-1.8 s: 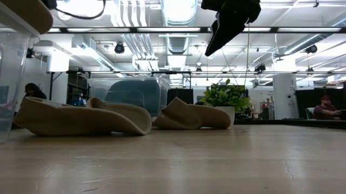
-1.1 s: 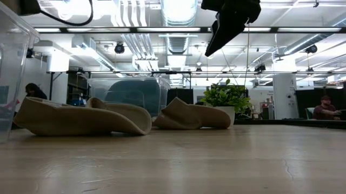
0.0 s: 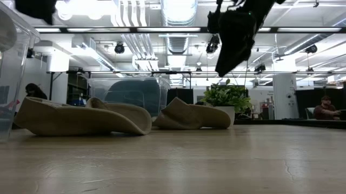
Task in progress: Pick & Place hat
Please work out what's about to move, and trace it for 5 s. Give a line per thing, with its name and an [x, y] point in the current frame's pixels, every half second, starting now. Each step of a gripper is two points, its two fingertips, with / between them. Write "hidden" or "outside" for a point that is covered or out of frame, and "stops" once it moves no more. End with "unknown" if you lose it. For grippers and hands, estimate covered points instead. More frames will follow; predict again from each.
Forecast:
tan baseball cap: [191, 115] [191, 115] [191, 115] [191, 115] [191, 115] [194, 111] [193, 91] [185, 52] [177, 17] [137, 4] [113, 8]
robot's left gripper: [45, 16]/[48, 4] [103, 9]/[105, 3] [106, 9]/[108, 4] [106, 9]/[108, 4] [106, 9]/[108, 4] [106, 9]/[108, 4] [104, 10]/[107, 3] [100, 7]/outside outside outside [115, 10]/outside
robot's right gripper: [217, 72]/[220, 76] [230, 92]/[233, 94] [220, 98]/[220, 95] [216, 100]/[215, 94] [214, 120]/[212, 112] [214, 111]/[214, 110] [221, 88]/[221, 87] [230, 63]/[229, 63] outside outside outside

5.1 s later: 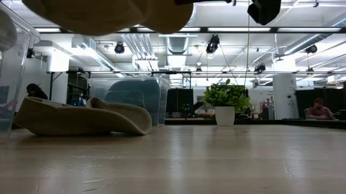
tan baseball cap: [3, 30] [3, 30] [3, 30] [5, 33] [9, 41] [11, 51] stops
tan baseball cap: [111, 9] [86, 5] [57, 3] [23, 14] [25, 18] [21, 23] stops
clear plastic bin: [10, 73] [10, 73] [10, 73] [11, 73] [21, 73] [26, 74] stops
robot's left gripper: [117, 8]/[119, 5] outside outside outside outside outside outside outside outside stops
robot's right gripper: [177, 0]/outside [193, 15]/[187, 8] [205, 47]/[199, 39] [211, 75]/[205, 67] [211, 74]/[205, 66] [207, 71]/[202, 63] [190, 58]/[187, 57] [168, 70]/[172, 73] [147, 101]/[152, 105] [139, 108]/[144, 111] [145, 109]/[145, 110]

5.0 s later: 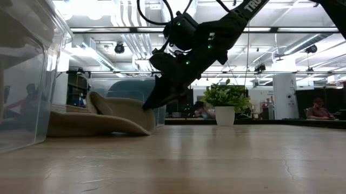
tan baseball cap: [88, 116] [118, 111] [156, 84] [171, 38] [161, 8] [139, 6] [130, 8] [114, 1] [107, 1] [115, 2] [91, 6]
robot's right gripper: [145, 109]/[145, 110] [167, 93]/[167, 93] [195, 59]/[195, 59] [212, 23]/[212, 23] outside outside outside outside outside outside [189, 9]/[185, 15]

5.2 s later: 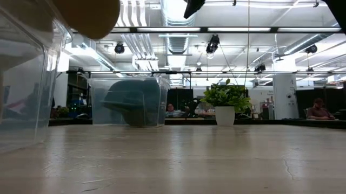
tan baseball cap: [12, 53] [12, 56] [12, 58] [12, 58] [12, 58] [12, 58] [12, 58] [12, 58] [10, 76] [8, 98] [8, 102]
tan baseball cap: [19, 24] [19, 28] [19, 31] [19, 31] [19, 31] [19, 31] [19, 31] [19, 31] [19, 43] [18, 57] [17, 60]
tan baseball cap: [76, 10] [70, 8] [65, 6] [65, 6] [65, 6] [65, 6] [64, 6] [31, 10] [24, 16] [24, 21] [24, 23]
robot's right gripper: [189, 12]/[185, 18] [188, 10]/[185, 16] outside/[176, 1] outside/[150, 7] outside/[132, 8] outside/[121, 1] outside outside outside outside outside

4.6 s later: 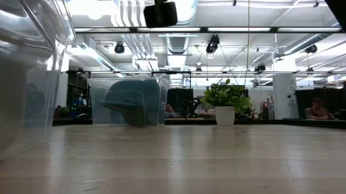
tan baseball cap: [24, 23] [24, 23] [27, 22] [34, 22] [41, 22] stops
robot's left gripper: outside outside outside outside outside outside outside outside outside outside [52, 23]/[52, 23]
robot's right gripper: outside outside outside outside outside outside outside outside [281, 24]/[281, 24] [293, 31]/[293, 31] [295, 35]/[295, 35]

